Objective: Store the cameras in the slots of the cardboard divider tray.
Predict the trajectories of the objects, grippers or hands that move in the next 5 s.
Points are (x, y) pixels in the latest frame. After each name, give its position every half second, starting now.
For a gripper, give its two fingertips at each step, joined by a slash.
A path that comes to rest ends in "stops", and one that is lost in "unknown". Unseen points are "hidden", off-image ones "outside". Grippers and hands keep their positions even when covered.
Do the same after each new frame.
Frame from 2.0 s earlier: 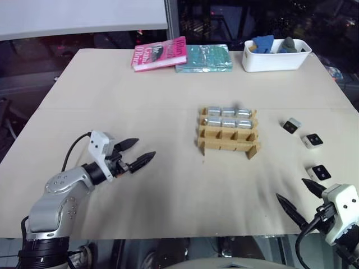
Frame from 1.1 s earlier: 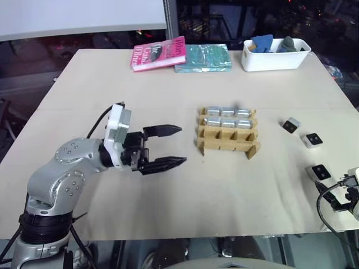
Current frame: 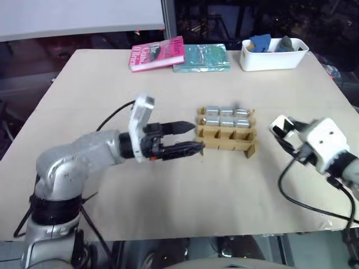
small silver and black camera: (282, 127) (233, 117) (228, 119) (211, 120) (212, 127) (214, 133) stops
small silver and black camera: hidden (312, 141) (312, 141) (312, 141) (312, 141) (312, 141) (312, 141) (313, 140) (314, 138) (290, 123) (245, 116)
left gripper: (205, 146)/(196, 126) (233, 121)/(224, 118) (228, 118)/(222, 117) (213, 122)/(210, 115) (214, 131)/(212, 121) (216, 136)/(215, 122) (223, 132)/(220, 110) (222, 135)/(217, 105) (219, 134)/(211, 107) (232, 119)/(219, 104) (250, 115)/(240, 112)
right gripper: (274, 135)/(289, 118) (227, 128)/(238, 108) (216, 136)/(234, 104) (250, 153)/(274, 128) (258, 160)/(286, 136) (267, 160)/(296, 139) (290, 144)/(314, 134) (303, 139)/(322, 133) (307, 141)/(320, 135) (282, 131)/(297, 120) (240, 128)/(250, 110)

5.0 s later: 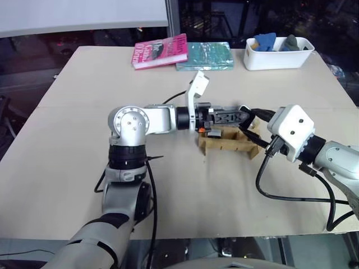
small silver and black camera: (245, 116) (244, 115) (225, 104) (222, 111) (229, 123) (230, 132) stops
small silver and black camera: hidden hidden (292, 126) (295, 126) (293, 125) (293, 125) (293, 125) (293, 125) (284, 123) (268, 120) (259, 126)
left gripper: (250, 115)/(240, 112) (245, 114)/(238, 113) (226, 103)/(221, 102) (223, 111)/(219, 105) (230, 124)/(228, 114) (230, 133)/(229, 121) (227, 133)/(221, 114) (224, 132)/(214, 108) (226, 131)/(215, 105) (229, 128)/(220, 102) (243, 132)/(238, 103)
right gripper: (240, 128)/(250, 110) (239, 127)/(250, 108) (272, 111)/(290, 90) (295, 135)/(310, 111) (310, 150)/(323, 124) (314, 154)/(330, 130) (302, 141)/(317, 125) (289, 129)/(305, 119) (276, 126)/(290, 117) (259, 125)/(272, 114) (249, 134)/(262, 120)

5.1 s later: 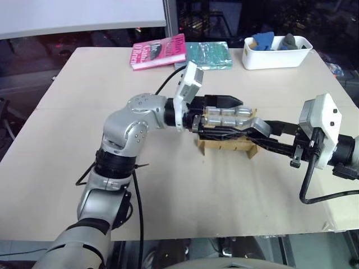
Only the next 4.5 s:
small silver and black camera: (258, 128) (254, 131) (251, 132) (247, 118) (247, 122) (246, 127) (247, 126) (249, 127) (248, 130) (247, 134)
left gripper: (247, 133)/(243, 103) (248, 136)/(247, 110) (244, 136)/(245, 122) (245, 120)/(241, 111) (245, 124)/(243, 115) (245, 128)/(244, 119) (246, 127)/(246, 118) (248, 126)/(247, 115) (250, 118)/(247, 103) (251, 110)/(247, 91)
right gripper: (248, 137)/(261, 122) (245, 140)/(256, 123) (240, 140)/(254, 124) (261, 152)/(279, 127) (294, 138)/(318, 117) (320, 114)/(348, 97) (326, 128)/(340, 104) (328, 143)/(337, 116) (327, 144)/(337, 118) (326, 146)/(337, 119)

